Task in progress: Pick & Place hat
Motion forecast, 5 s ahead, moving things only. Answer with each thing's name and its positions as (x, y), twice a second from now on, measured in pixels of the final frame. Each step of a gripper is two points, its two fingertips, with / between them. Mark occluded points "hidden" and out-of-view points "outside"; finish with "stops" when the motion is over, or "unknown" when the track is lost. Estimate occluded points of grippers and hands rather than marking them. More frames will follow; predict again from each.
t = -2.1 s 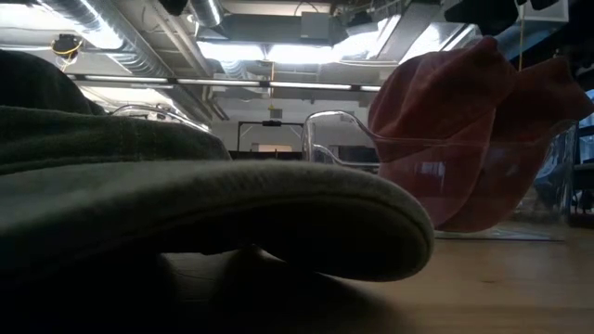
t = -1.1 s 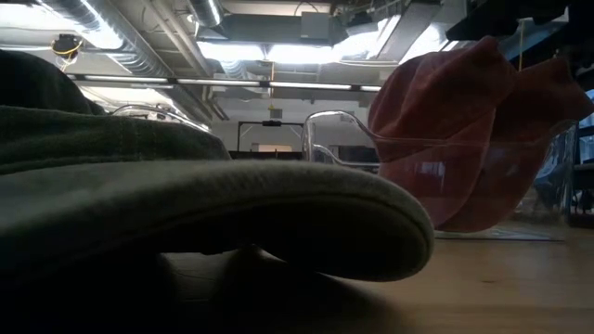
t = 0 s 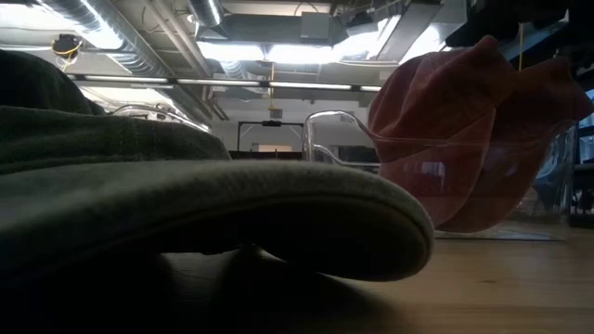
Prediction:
olive green baseball cap: (186, 193) (186, 193) (199, 199) (254, 222) (272, 227) (283, 230) stops
olive green baseball cap: hidden hidden hidden hidden hidden (176, 7) (210, 17) (240, 24) (254, 21) (265, 19) (277, 20)
robot's right gripper: (461, 22)/(442, 37) (458, 32)/(439, 45) (458, 32)/(439, 45) (456, 27)/(437, 40) (454, 22)/(435, 35) outside outside/(380, 13) (318, 11)/(326, 37) outside/(300, 30) (296, 9)/(297, 10) (322, 34)/(322, 34)

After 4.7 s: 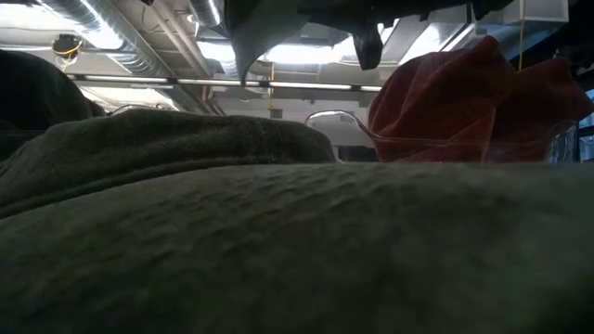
olive green baseball cap: (265, 20) (285, 20) (295, 23) (292, 27) (292, 27) (292, 29) (288, 30) (268, 27) (226, 33) (177, 43) (129, 52)
robot's right gripper: (296, 10)/(296, 10) (347, 11)/(347, 11) (353, 9)/(353, 9) (350, 15)/(350, 16) (344, 13)/(344, 13) (346, 19)/(346, 19) (346, 19)/(346, 19) (353, 5)/(350, 11) (361, 11)/(358, 22) (372, 33)/(367, 39) (379, 41)/(373, 47)

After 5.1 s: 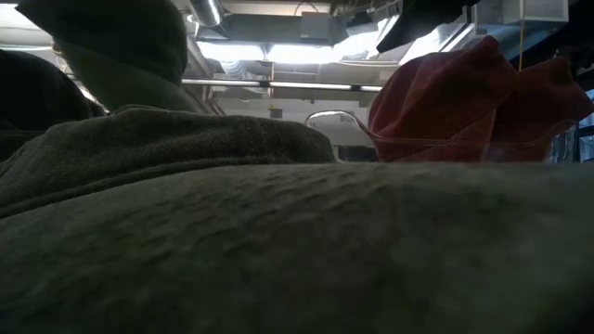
olive green baseball cap: (119, 54) (96, 67) (78, 87) (70, 106) (69, 117) (69, 121) (69, 121) (69, 121) (69, 121) (62, 125) (58, 128)
robot's left gripper: outside (150, 5)/(153, 4) (129, 29)/(133, 28) (118, 43)/(124, 42) (109, 43)/(127, 38) (110, 44)/(128, 36) (176, 5)/outside outside (269, 110)/(267, 98) (216, 224)/(206, 227) (213, 241)/(201, 247)
robot's right gripper: (379, 41)/(373, 47) (379, 41)/(373, 47) (383, 45)/(376, 50) (391, 49)/(383, 56) (391, 48)/(383, 56) (390, 47)/(383, 56) (363, 15)/(352, 28) (355, 17)/(351, 31) outside/(357, 18) outside/(362, 10) outside/(362, 10)

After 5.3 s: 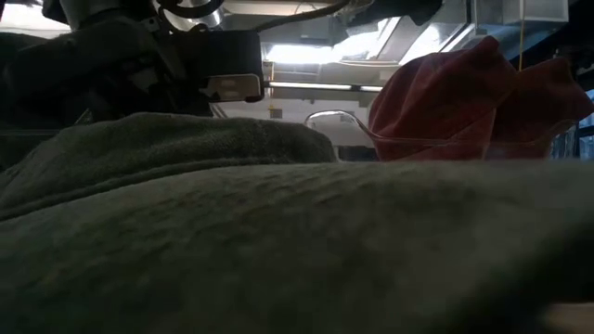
olive green baseball cap: (281, 230) (277, 230) (202, 91) (152, 43) (119, 49) (101, 89) (97, 116) (104, 118) (97, 122) (93, 130) (93, 130)
robot's left gripper: (207, 246)/(196, 251) (204, 217)/(201, 216) outside outside outside outside (146, 41)/(145, 37) (154, 44)/(156, 40) (132, 52)/(135, 48) (130, 55)/(137, 49) (142, 24)/(149, 18)
robot's right gripper: outside/(363, 11) outside/(363, 12) outside/(369, 8) outside/(365, 11) (365, 0)/(361, 11) (366, 1)/(362, 12) (368, 4)/(363, 14) (372, 11)/(367, 20) (376, 16)/(370, 24) (376, 16)/(370, 24) (385, 28)/(377, 35)

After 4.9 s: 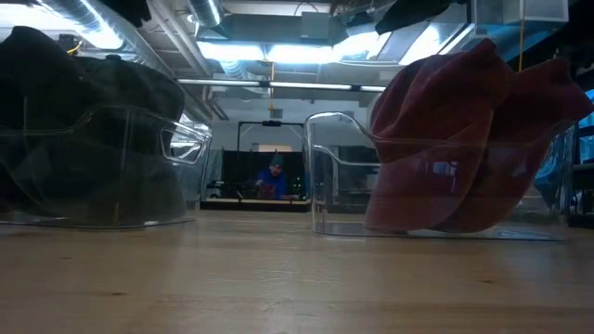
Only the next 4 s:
robot's left gripper: (141, 28)/(148, 23) (133, 58)/(138, 52) (139, 33)/(134, 18) (151, 28)/(141, 12) (160, 51)/(155, 39) (168, 73)/(165, 63) (168, 81)/(167, 71) stops
robot's right gripper: (378, 19)/(372, 27) (384, 35)/(375, 45) (383, 23)/(375, 37) (393, 44)/(388, 57) (400, 79)/(398, 89) (417, 87)/(415, 97) (418, 91)/(418, 101) (431, 94)/(432, 104) (447, 87)/(447, 97)

